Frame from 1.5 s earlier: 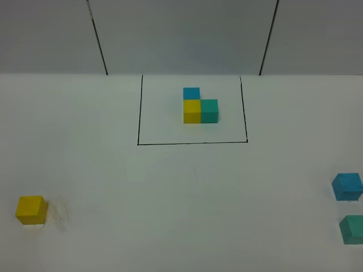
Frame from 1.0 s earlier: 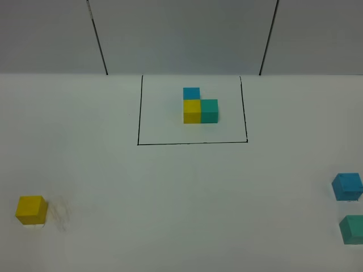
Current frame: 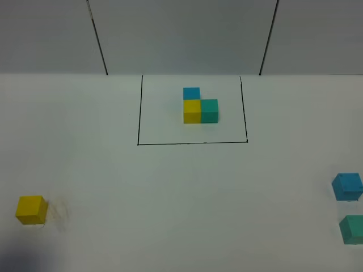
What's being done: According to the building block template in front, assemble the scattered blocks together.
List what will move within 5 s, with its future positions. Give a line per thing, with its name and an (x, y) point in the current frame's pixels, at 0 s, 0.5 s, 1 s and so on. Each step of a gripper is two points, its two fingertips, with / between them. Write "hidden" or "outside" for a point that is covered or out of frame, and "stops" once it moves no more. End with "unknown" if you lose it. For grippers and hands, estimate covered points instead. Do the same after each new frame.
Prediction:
yellow cube: (32, 210) (32, 210) (32, 210) (32, 210) (32, 210) (76, 206) (134, 201) (179, 198) (177, 200) (175, 201) (174, 202)
left gripper: outside outside outside (6, 211)/(36, 207) (15, 214)/(41, 210) (66, 213)/(84, 204) (131, 211)/(139, 195) (182, 211)/(182, 188) (180, 212)/(180, 190) (178, 214)/(179, 191) (177, 212)/(178, 184)

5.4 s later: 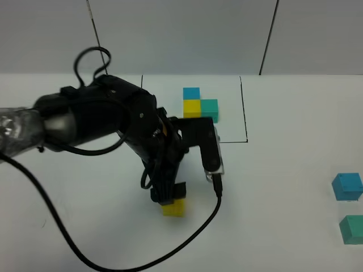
left gripper: (178, 197)/(178, 165) (11, 129)/(7, 102) outside outside outside outside outside outside outside outside outside

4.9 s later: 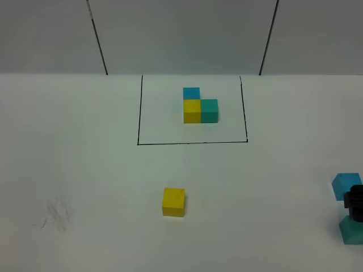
green cube: (355, 230) (355, 230) (353, 229) (332, 222) (295, 211) (247, 199) (217, 197) (203, 201) (199, 201) (196, 202) (197, 203)
right gripper: (357, 220)/(362, 220) (346, 226)/(362, 226) (336, 232)/(361, 228) (328, 231)/(335, 213) (296, 223)/(296, 199) (247, 211)/(248, 188) (217, 208)/(216, 186) (203, 211)/(202, 189) (200, 212)/(199, 190) (197, 213)/(196, 191) (198, 214)/(197, 192)

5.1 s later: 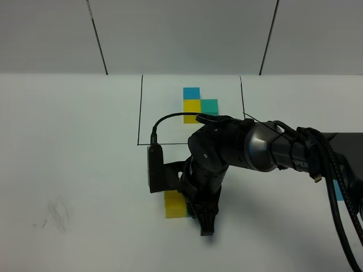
blue cube: (348, 186) hidden hidden (348, 186) (348, 186) (348, 186) (348, 186) (348, 186) (354, 180) (277, 140) (213, 142)
right gripper: (198, 214)/(197, 192) (197, 213)/(196, 191) (197, 218)/(197, 187) (213, 202)/(223, 168) (282, 177)/(315, 158) (328, 171)/(362, 165) (330, 181)/(362, 178) (334, 185)/(362, 182) (343, 179)/(362, 176) (265, 138)/(291, 136) (202, 140)/(226, 139)

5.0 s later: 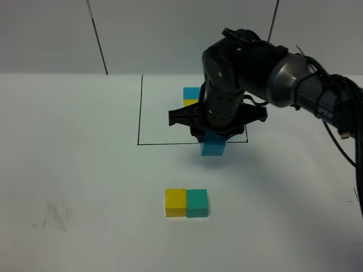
blue cube: (213, 142) (195, 153) (180, 162) (178, 168) (177, 174) (177, 177) (177, 182) stops
right gripper: (202, 140)/(226, 139) (185, 151)/(207, 151) (168, 161)/(191, 160) (167, 166)/(189, 166) (166, 172)/(188, 171) (166, 176)/(189, 176) (166, 181)/(189, 181) (166, 184)/(189, 183) (163, 180)/(193, 178) (159, 174)/(198, 170) (153, 136)/(205, 123)

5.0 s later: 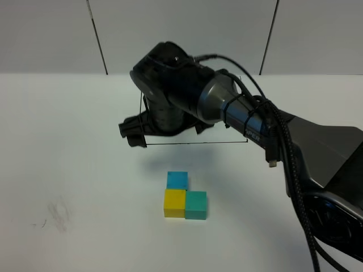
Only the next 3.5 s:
right gripper: (144, 147)/(199, 133) (252, 13)/(280, 5) outside outside outside outside outside outside

